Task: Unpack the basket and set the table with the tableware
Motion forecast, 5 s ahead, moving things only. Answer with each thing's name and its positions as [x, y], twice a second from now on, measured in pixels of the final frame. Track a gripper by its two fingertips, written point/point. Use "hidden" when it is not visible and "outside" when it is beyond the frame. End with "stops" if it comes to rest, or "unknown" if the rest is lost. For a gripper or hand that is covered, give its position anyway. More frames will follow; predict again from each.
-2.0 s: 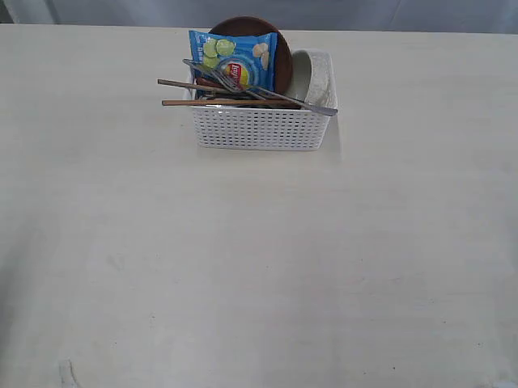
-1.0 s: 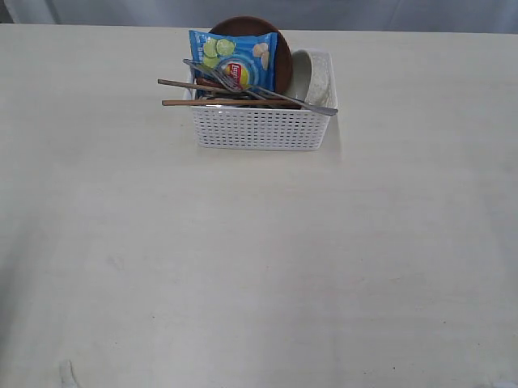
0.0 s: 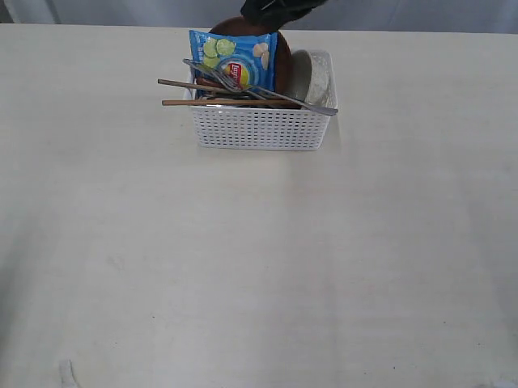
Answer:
metal fork: [274, 93] [274, 93] [273, 89] [270, 69] [266, 49] [177, 123] [113, 197] [119, 235] [124, 242] stops
robot's right gripper: [266, 27]/[268, 25] [244, 61]/[261, 48] [250, 94]/[265, 82] [257, 97]/[259, 95] [251, 52]/[254, 51] [133, 76]/[137, 76] [128, 220]/[132, 220] [125, 225]/[129, 225] [130, 217]/[134, 218] [130, 222]/[133, 222] [116, 219]/[143, 223]

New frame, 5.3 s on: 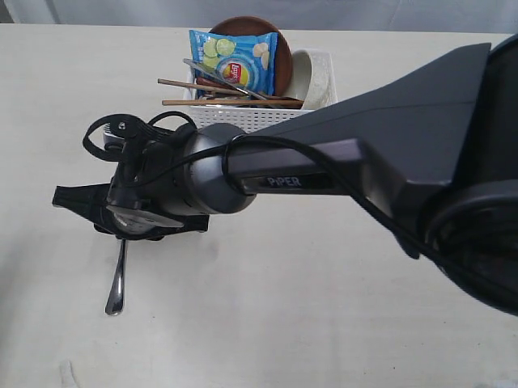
metal table knife: [233, 83] hidden [233, 83] [233, 83] [233, 83] [233, 83] [231, 81] [235, 78] [237, 60] [245, 14] [269, 6]
wooden chopstick: [232, 103] hidden [232, 103] [232, 103] [232, 103] [232, 103] [229, 103] [218, 105] [209, 107] [230, 284] [271, 374]
wooden chopstick: [225, 91] hidden [225, 91] [225, 91] [225, 91] [225, 89] [221, 82] stops
white plastic basket: [261, 105] [261, 105] [261, 105] [261, 105] [261, 105] [261, 105] [260, 105] [256, 110] [253, 114] stops
robot's right gripper: [118, 217]/[146, 222] [98, 158]/[131, 161] outside [265, 26]/[289, 12] [219, 49]/[239, 38] [215, 89]/[241, 73] [222, 94]/[234, 86] [229, 84]/[231, 83] [227, 59]/[228, 59] outside outside

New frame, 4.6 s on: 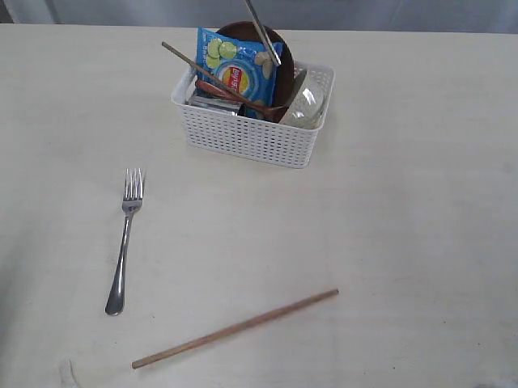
metal table knife: [247, 4] [274, 6] [268, 9] [200, 19] [77, 78] [73, 173] [88, 223] [84, 227] [91, 242] stops
wooden chopstick: [236, 328] [279, 386] [282, 386] stops
robot's right gripper: outside outside outside outside [43, 39]/[45, 40] [78, 152]/[79, 153] [84, 191]/[85, 192] [87, 201]/[88, 202] [92, 220]/[93, 220] stops

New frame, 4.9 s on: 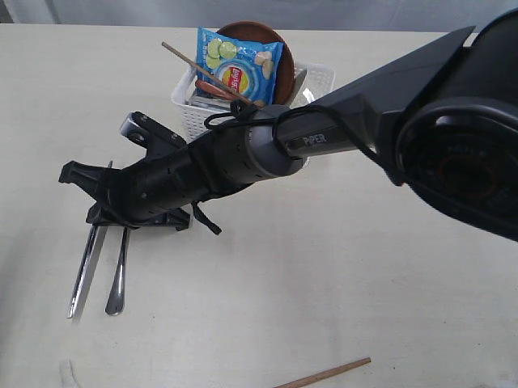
robot's right gripper: [93, 217]/[94, 218] [93, 218]/[94, 218] [93, 220]/[94, 221] [94, 222]/[95, 222] [83, 219]/[104, 226] [54, 175]/[78, 183] [99, 55]/[120, 61] [278, 81]/[290, 70] [315, 189]/[322, 167] [355, 357]/[342, 308] outside/[340, 369]

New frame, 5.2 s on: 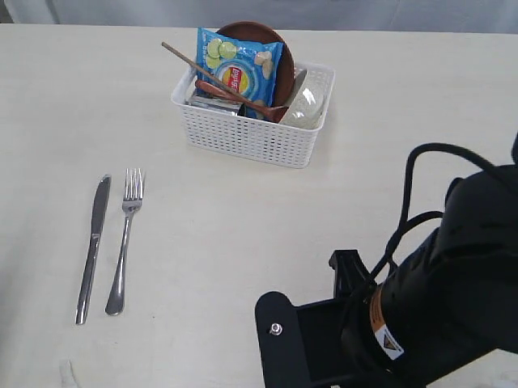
wooden chopstick: hidden hidden hidden [283, 386] [283, 386] [283, 386] [312, 317] [383, 242] [426, 201] [423, 186] [411, 187]
robot's right gripper: outside/[332, 367] outside/[318, 361] outside/[316, 364] outside/[316, 373] outside/[309, 375] outside/[302, 371] [322, 326]/[323, 320] [404, 258]/[408, 254] [448, 224]/[454, 223] [427, 203]/[432, 203] [407, 192]/[436, 192]

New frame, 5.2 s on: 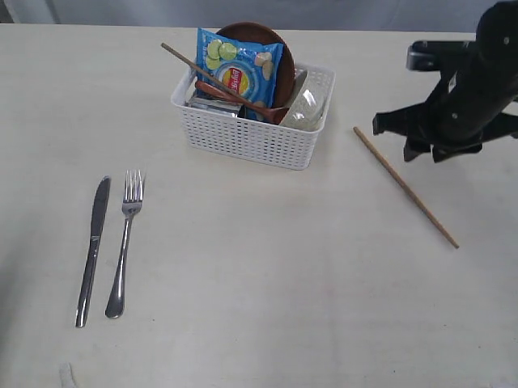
wooden chopstick: [219, 82] [219, 82] [219, 82] [218, 82] [217, 81] [219, 80] [220, 52] [221, 23] [435, 26] [429, 75] [418, 157]
brown wooden spoon: [245, 103] [245, 103] [245, 103] [245, 103] [245, 103] [246, 103] [249, 83] [285, 41] [402, 54] [449, 122] [441, 194]
robot's right gripper: [408, 153]/[438, 154] [307, 42]/[334, 33] [231, 80]/[250, 65] [204, 88]/[222, 75] [201, 94]/[218, 82] [206, 95]/[212, 91] [196, 59]/[203, 54] outside outside [396, 108]/[403, 108] [392, 158]/[399, 158]

